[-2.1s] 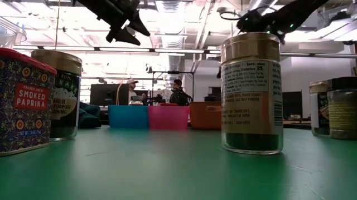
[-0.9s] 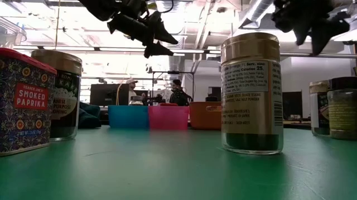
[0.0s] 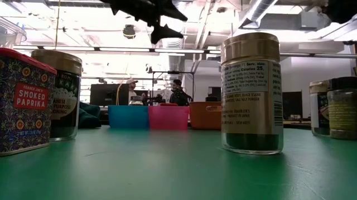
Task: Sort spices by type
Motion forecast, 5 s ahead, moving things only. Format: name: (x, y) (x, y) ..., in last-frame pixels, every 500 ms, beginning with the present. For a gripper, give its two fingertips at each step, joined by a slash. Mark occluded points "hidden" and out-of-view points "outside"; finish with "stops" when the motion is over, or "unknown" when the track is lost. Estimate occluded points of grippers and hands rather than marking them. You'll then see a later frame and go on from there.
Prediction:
small glass spice jar with silver cap: hidden hidden hidden hidden hidden (354, 107) (307, 92) (224, 84) (202, 62) (192, 51) (187, 46)
robot's left gripper: (183, 36)/(187, 21) (182, 32)/(185, 16) (181, 32)/(184, 16) (179, 34)/(182, 18) (179, 34)/(182, 18) (179, 34)/(182, 18) (179, 34)/(182, 18) (174, 35)/(178, 19) (167, 40)/(166, 23) (180, 42)/(180, 27) (187, 44)/(185, 29)
robot's right gripper: outside outside outside outside outside (351, 80)/outside (292, 71)/(311, 80) (217, 65)/(229, 73) (203, 47)/(211, 55) (193, 31)/(199, 42) (189, 26)/(195, 37)

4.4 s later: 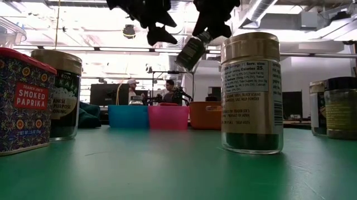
small glass spice jar with silver cap: (193, 52) (188, 47) (183, 42) (181, 42) (172, 57) (153, 74) (136, 82) (126, 97) (125, 107) stops
robot's left gripper: (177, 42)/(176, 27) (187, 44)/(186, 28) (187, 44)/(182, 32) (185, 44)/(182, 36) (176, 66)/(176, 59) (152, 79)/(155, 75) (136, 83)/(144, 82) (126, 93)/(135, 92) (131, 106)/(140, 105) (128, 107)/(138, 107) (128, 107)/(139, 107)
robot's right gripper: (195, 34)/(201, 44) (190, 27)/(196, 38) (186, 23)/(192, 35) (184, 20)/(190, 33) (194, 21)/(203, 36) (223, 24)/(233, 31) (214, 19)/(226, 28) (214, 18)/(226, 28) (213, 14)/(226, 26) stops

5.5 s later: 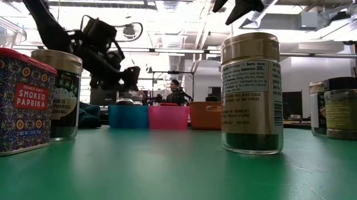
Japanese seasoning jar with gold lid: (56, 95) (56, 95) (56, 95) (56, 95) (56, 95) (56, 95) (56, 95) (62, 95) (105, 89) (155, 83) (187, 67)
robot's left gripper: (127, 91)/(138, 90) (144, 41)/(147, 34) (97, 39)/(90, 16) (82, 75)/(63, 45) (82, 76)/(57, 52) (75, 74)/(42, 45) (79, 82)/(40, 61) (75, 89)/(47, 77) (113, 79)/(105, 72) (158, 80)/(155, 73) (188, 63)/(191, 56)
robot's right gripper: (215, 13)/(228, 25) (207, 18)/(220, 31) (204, 21)/(217, 33) (218, 14)/(232, 26) (223, 14)/(237, 26) (221, 15)/(236, 26) (221, 15)/(235, 26) (222, 15)/(236, 26) (224, 17)/(238, 27) (237, 27)/(256, 33) (248, 26)/(267, 32)

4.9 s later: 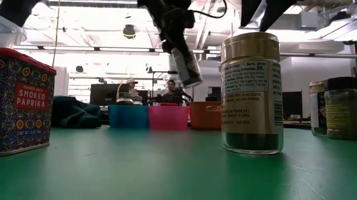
Japanese seasoning jar with gold lid: (185, 66) (197, 68) (208, 70) (219, 72) (207, 59) (195, 45) (198, 31) (200, 25) (202, 25) (209, 26) (220, 20)
robot's left gripper: (184, 63)/(186, 56) (202, 59)/(208, 53) (211, 67)/(219, 63) (215, 66)/(222, 59) (205, 53)/(211, 42) (191, 44)/(196, 32) (191, 27)/(194, 13) (196, 22)/(199, 8) (195, 24)/(199, 10) (189, 18)/(195, 2) (185, 19)/(191, 5)
robot's right gripper: (245, 28)/(264, 33) (270, 18)/(288, 27) (281, 29)/(304, 39) (294, 25)/(316, 34) (258, 42)/(278, 47) (218, 23)/(231, 28) (203, 15)/(217, 25) (195, 25)/(211, 30) (194, 24)/(206, 28) (200, 29)/(213, 34) (219, 11)/(233, 19)

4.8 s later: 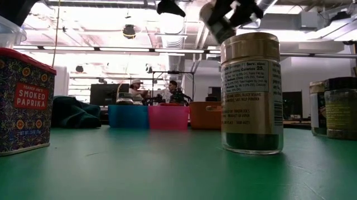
Japanese seasoning jar with gold lid: (218, 23) (223, 15) (229, 6) (233, 1) hidden hidden hidden hidden (225, 1) (228, 3) (229, 5)
robot's left gripper: (185, 15)/(191, 0) (200, 37)/(207, 21) (225, 15)/(234, 1) (227, 11)/outside (229, 4)/outside (231, 2)/outside outside outside (231, 6)/outside (229, 14)/(233, 4) (220, 30)/(222, 26)
robot's right gripper: (210, 24)/(224, 30) (229, 3)/(244, 11) outside/(246, 5) outside outside outside outside outside outside outside outside/(239, 13)

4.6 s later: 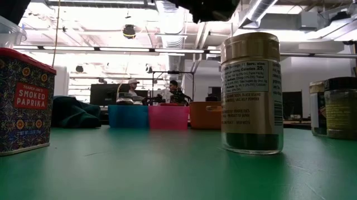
Japanese seasoning jar with gold lid: (229, 3) (230, 6) (231, 10) (235, 15) (250, 29) hidden hidden hidden hidden hidden hidden
robot's left gripper: (227, 18)/(231, 9) (220, 31)/(221, 27) (221, 29)/(222, 26) (215, 38)/(218, 31) (189, 36)/(194, 29) (183, 42)/(187, 34) (164, 50)/(169, 44) (142, 38)/(148, 33) (143, 35)/(149, 31) (145, 32)/(152, 26) (145, 23)/(150, 13)
robot's right gripper: outside outside/(239, 17) outside/(235, 20) (226, 0)/(236, 18) (238, 19)/(250, 33) (243, 50)/(260, 56) (237, 83)/(252, 85) (236, 105)/(251, 106) (234, 90)/(252, 93) (264, 67)/(287, 69) (290, 77)/(317, 77)

